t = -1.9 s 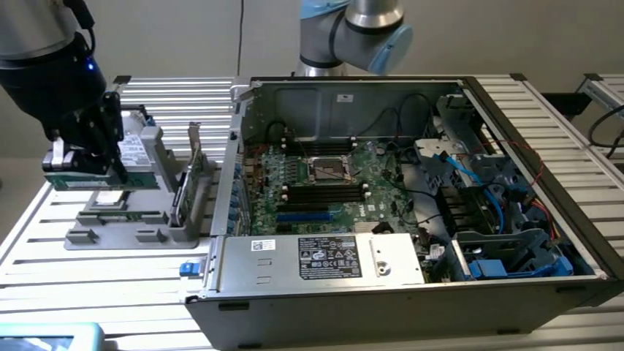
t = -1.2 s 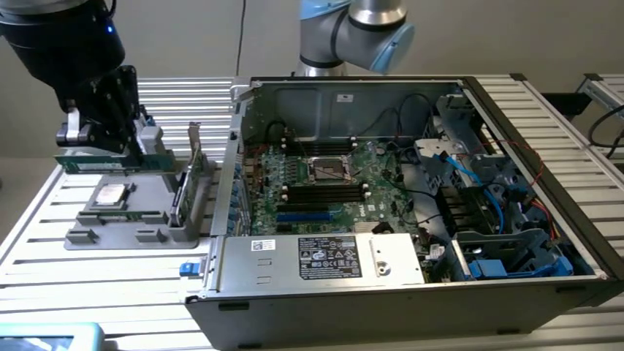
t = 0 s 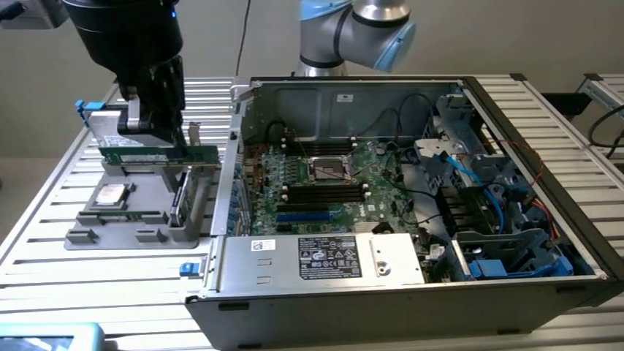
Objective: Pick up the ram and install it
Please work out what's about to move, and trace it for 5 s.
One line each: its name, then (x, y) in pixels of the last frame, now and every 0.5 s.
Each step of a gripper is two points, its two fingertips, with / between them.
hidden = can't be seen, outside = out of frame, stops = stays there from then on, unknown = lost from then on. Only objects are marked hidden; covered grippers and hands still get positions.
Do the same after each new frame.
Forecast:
green RAM stick: (159, 155) (178, 154) (198, 154) (218, 153) (238, 153) (257, 152) (275, 151) (292, 150) (309, 148) (317, 144) (323, 139)
gripper: (180, 153)/(179, 156) (199, 153)/(198, 155) (218, 152)/(218, 154) (237, 152)/(237, 154) (257, 151)/(256, 153) (276, 151)/(276, 153) (295, 151)/(295, 153) (314, 151)/(314, 153) (328, 148)/(328, 150) (334, 143)/(334, 145) (339, 137)/(340, 138)

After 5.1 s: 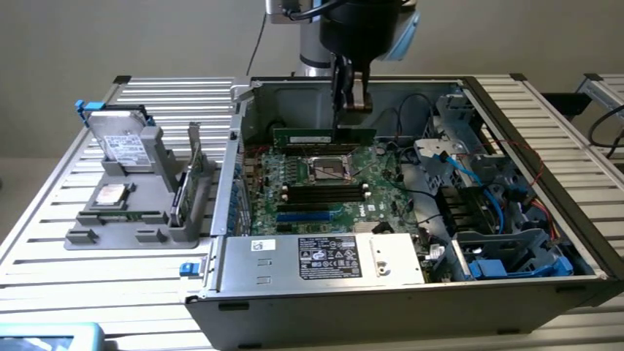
green RAM stick: (324, 137) (330, 132) (330, 128) (329, 126) (328, 127) (327, 130) (326, 133) (326, 135) (326, 138) (326, 140) (326, 143)

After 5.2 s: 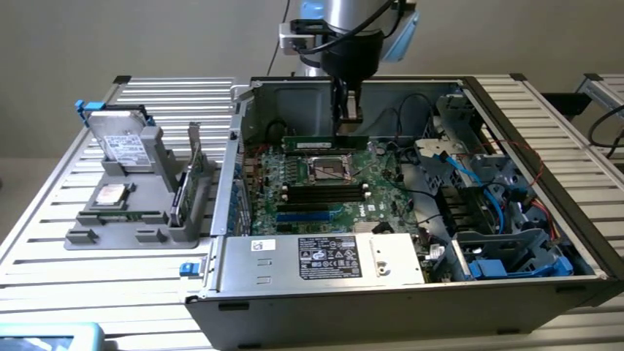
green RAM stick: (326, 144) (326, 148) (328, 152) (330, 154) (330, 154) (330, 156) (331, 158) (331, 160) (331, 163) stops
gripper: (339, 142)/(339, 143) (340, 145)/(341, 147) (340, 149)/(341, 151) (341, 152)/(342, 154) (341, 152)/(342, 154) (343, 154)/(343, 155) (343, 156)/(343, 157) (343, 159)/(343, 160) (343, 161)/(343, 162) (343, 163)/(343, 164) (342, 166)/(343, 167)

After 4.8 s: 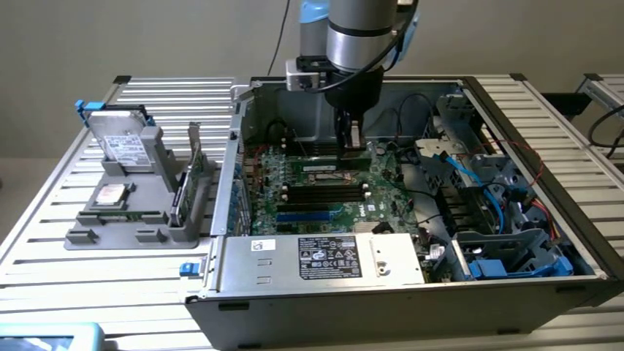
green RAM stick: (331, 167) (331, 170) (330, 174) (330, 175) (329, 176) (329, 176) (329, 177) (329, 179) stops
gripper: (343, 165)/(343, 166) (342, 168)/(342, 170) (342, 171)/(342, 173) (341, 172)/(342, 174) (341, 173)/(341, 175) (340, 174)/(341, 175) (340, 174)/(340, 176) (340, 175)/(341, 177) (340, 177)/(341, 179) stops

